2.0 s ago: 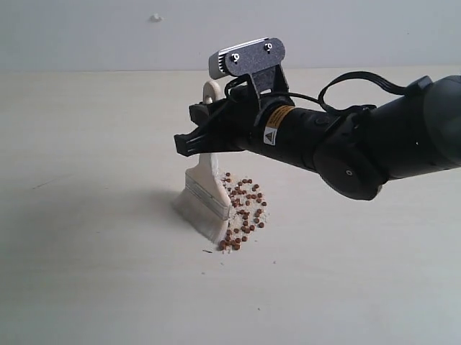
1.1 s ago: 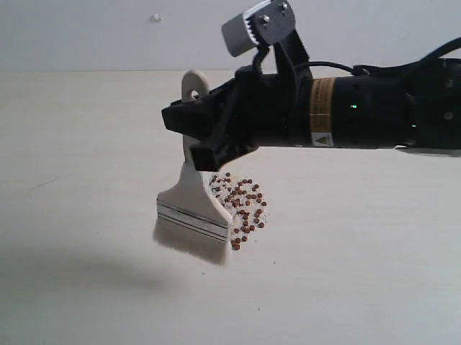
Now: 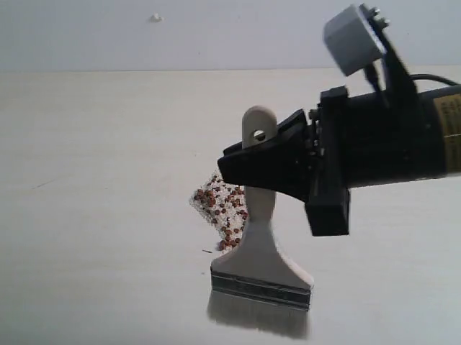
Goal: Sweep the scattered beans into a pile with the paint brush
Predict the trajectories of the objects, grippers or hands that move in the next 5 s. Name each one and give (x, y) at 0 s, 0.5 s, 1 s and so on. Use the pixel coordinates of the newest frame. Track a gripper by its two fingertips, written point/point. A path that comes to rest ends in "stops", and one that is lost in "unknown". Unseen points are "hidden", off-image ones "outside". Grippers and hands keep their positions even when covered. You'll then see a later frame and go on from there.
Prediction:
wide wooden paint brush: (260, 244) (278, 246) (288, 243) (269, 220) (256, 184) (254, 160) (246, 155) (226, 175) (217, 186) (224, 177) (237, 162)
brown beans mixed with white grains: (229, 208) (229, 208) (229, 208) (229, 208) (229, 202) (229, 201) stops
robot's right gripper: (217, 170)/(220, 164) (322, 157)/(327, 150) (274, 182)/(276, 175) (245, 164)/(246, 160) (234, 123)/(234, 120) (234, 112)/(235, 109) (220, 76)/(222, 74) (198, 115)/(202, 114) (204, 121)/(209, 120) (216, 111)/(221, 109) (207, 84)/(211, 82)

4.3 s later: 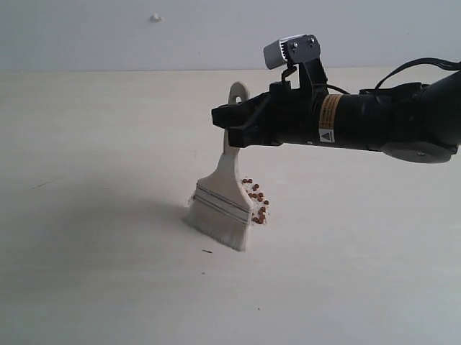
wide wooden paint brush: (224, 181) (224, 171) (256, 149) (288, 127) (304, 127) (309, 142) (314, 156) (296, 162) (263, 164) (257, 154) (262, 111)
robot's right gripper: (214, 116)/(218, 115) (213, 107)/(217, 105) (231, 59)/(237, 57) (301, 50)/(308, 50) (360, 50)/(369, 49) (353, 88)/(363, 88) (309, 110)/(319, 110) (310, 104)/(318, 106) (275, 96)/(283, 97) (272, 92)/(280, 93) (263, 51)/(272, 49)

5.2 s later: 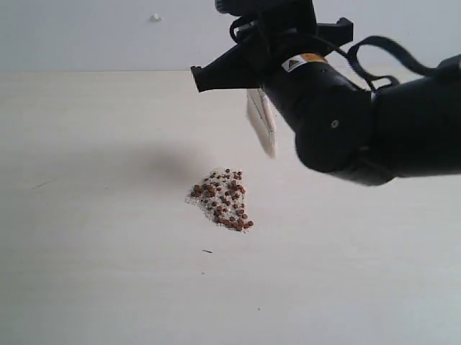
wide wooden paint brush: (263, 86) (236, 88) (224, 112) (214, 120) (231, 115) (245, 114) (244, 125) (242, 131) (261, 96) (282, 90) (330, 121)
robot's right gripper: (243, 28)/(252, 25) (207, 42)/(212, 38) (197, 72)/(200, 67) (181, 78)/(184, 74) (183, 39)/(187, 35) (228, 70)/(231, 66) (223, 82)/(226, 79) (220, 87)/(222, 84) (246, 35)/(250, 33) (295, 10)/(301, 10) (349, 51)/(357, 52)

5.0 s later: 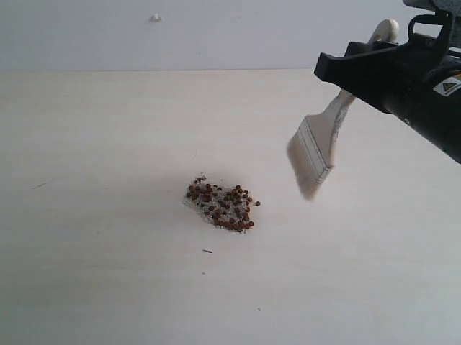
wide wooden paint brush: (330, 121) (317, 120) (299, 166) (275, 189) (254, 183) (279, 167) (269, 142) hidden (259, 183) (261, 178) (236, 139)
robot's right gripper: (349, 51)/(357, 52) (341, 54)/(349, 56) (334, 98)/(343, 100) (299, 120)/(308, 122) (283, 112)/(291, 115) (303, 97)/(312, 99) (288, 70)/(298, 72) (288, 110)/(297, 111) (278, 114)/(287, 116) (286, 109)/(295, 111) (272, 71)/(281, 75)

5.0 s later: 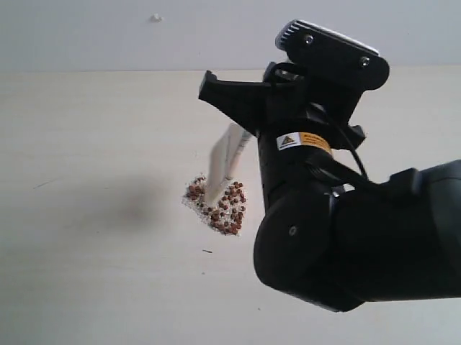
wide wooden paint brush: (236, 139) (166, 153) hidden hidden hidden (335, 83) (374, 105) (400, 123) (350, 143) (317, 192) (302, 215)
robot's right gripper: (272, 71)/(281, 75) (200, 86)/(208, 89) (217, 110)/(225, 112) (220, 117)/(228, 120) (203, 93)/(211, 95) outside (378, 37)/(389, 34) outside (349, 93)/(357, 91) (292, 117)/(297, 117) (276, 152)/(281, 153)

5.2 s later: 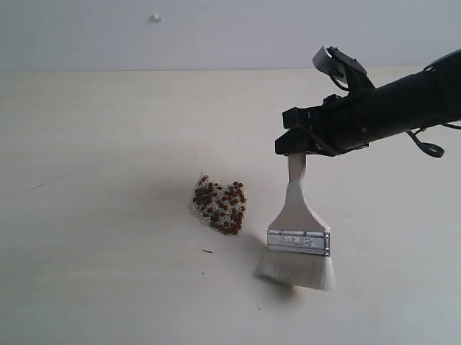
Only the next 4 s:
wide wooden paint brush: (297, 216) (296, 231) stops
robot's right gripper: (278, 150)/(283, 151) (277, 144)/(303, 147) (325, 97)/(329, 97) (439, 146)/(440, 146) outside outside stops

